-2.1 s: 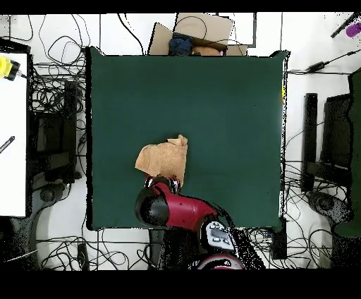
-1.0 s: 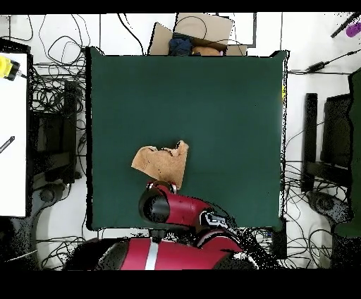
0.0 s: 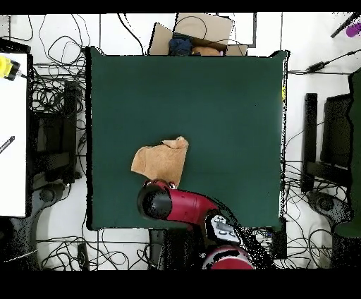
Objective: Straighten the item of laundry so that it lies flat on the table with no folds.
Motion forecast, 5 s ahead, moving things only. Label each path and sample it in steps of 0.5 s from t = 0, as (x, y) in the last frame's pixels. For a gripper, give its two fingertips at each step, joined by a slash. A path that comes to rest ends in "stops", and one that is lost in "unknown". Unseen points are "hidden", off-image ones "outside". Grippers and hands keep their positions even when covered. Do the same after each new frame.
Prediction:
tan towel: (161, 164) (152, 175) (153, 175) (149, 177) (142, 176) (139, 168) (137, 157) (134, 148) (130, 144) (115, 147) (119, 147)
gripper: (162, 183)/(162, 183) (149, 192)/(149, 192) (156, 187)/(156, 187) (143, 194)/(143, 194) (138, 188)/(138, 188) (138, 166)/(138, 166) (136, 155)/(136, 155) (136, 147)/(136, 147) (138, 137)/(138, 137) (110, 144)/(110, 144) (120, 137)/(120, 137)

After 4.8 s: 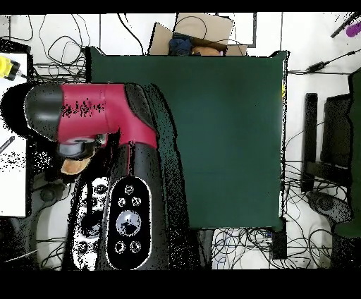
tan towel: (95, 153) (154, 138) (162, 133) (158, 132) (158, 132) (157, 132) (156, 134) (153, 136) (152, 137) stops
gripper: (101, 143)/(101, 143) (156, 132)/(156, 132) (167, 132)/(167, 132) (160, 130)/(160, 130) (161, 131)/(161, 131) (159, 138)/(159, 138) (159, 148)/(159, 148) (153, 160)/(153, 160) (150, 159)/(150, 159) (146, 163)/(146, 163) (139, 169)/(139, 169)

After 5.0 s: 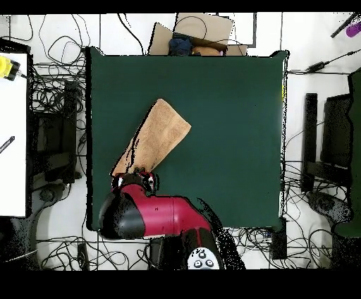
gripper: (139, 169)/(139, 169) (140, 172)/(140, 172) (140, 173)/(140, 173) (140, 172)/(140, 172) (140, 167)/(140, 167) (142, 165)/(142, 165) (143, 166)/(143, 166) (139, 166)/(151, 166) (140, 162)/(153, 162) (143, 158)/(156, 158) (140, 127)/(154, 127)

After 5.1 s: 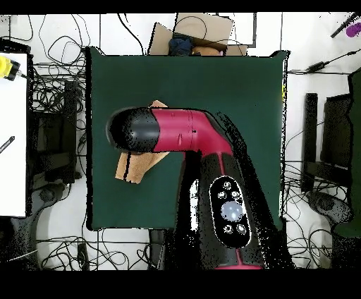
gripper: (140, 123)/(154, 123) (142, 98)/(156, 99) (151, 94)/(164, 94) (165, 101)/(177, 101) (170, 104)/(181, 103) (166, 112)/(177, 111) (164, 121)/(175, 119) (165, 126)/(175, 123) (165, 124)/(175, 121) (168, 121)/(168, 121) (168, 121)/(168, 121)

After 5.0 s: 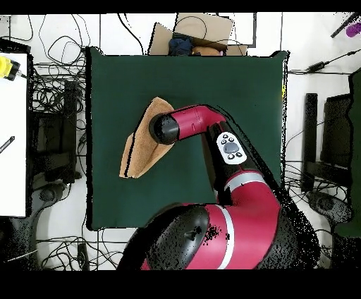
tan towel: (150, 137) (151, 137) (152, 141) (157, 140) (159, 138) (170, 134) (190, 136) (204, 146) (204, 152) (198, 150) (193, 149)
gripper: (168, 121)/(168, 121) (170, 121)/(170, 121) (177, 120)/(177, 120) (181, 116)/(181, 116) (184, 116)/(184, 116) (201, 120)/(201, 120) (230, 134)/(230, 134) (238, 164)/(238, 164) (228, 181)/(228, 181) (210, 182)/(210, 182) (202, 183)/(202, 183)

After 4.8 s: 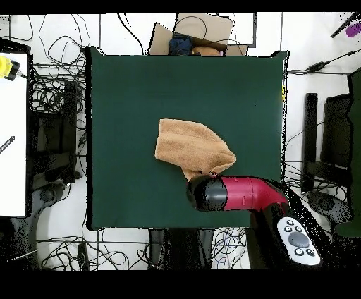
tan towel: (194, 149) (192, 150) (188, 151) (185, 146) (181, 141) (176, 131) (171, 127) (169, 122) (168, 118) (170, 117) (174, 116)
gripper: (205, 181)/(205, 181) (200, 186)/(200, 186) (195, 184)/(195, 184) (189, 168)/(189, 168) (182, 150)/(182, 150) (177, 130)/(177, 130) (170, 113)/(170, 113) (159, 110)/(159, 110) (157, 113)/(157, 113) (169, 111)/(169, 111) (183, 108)/(183, 108)

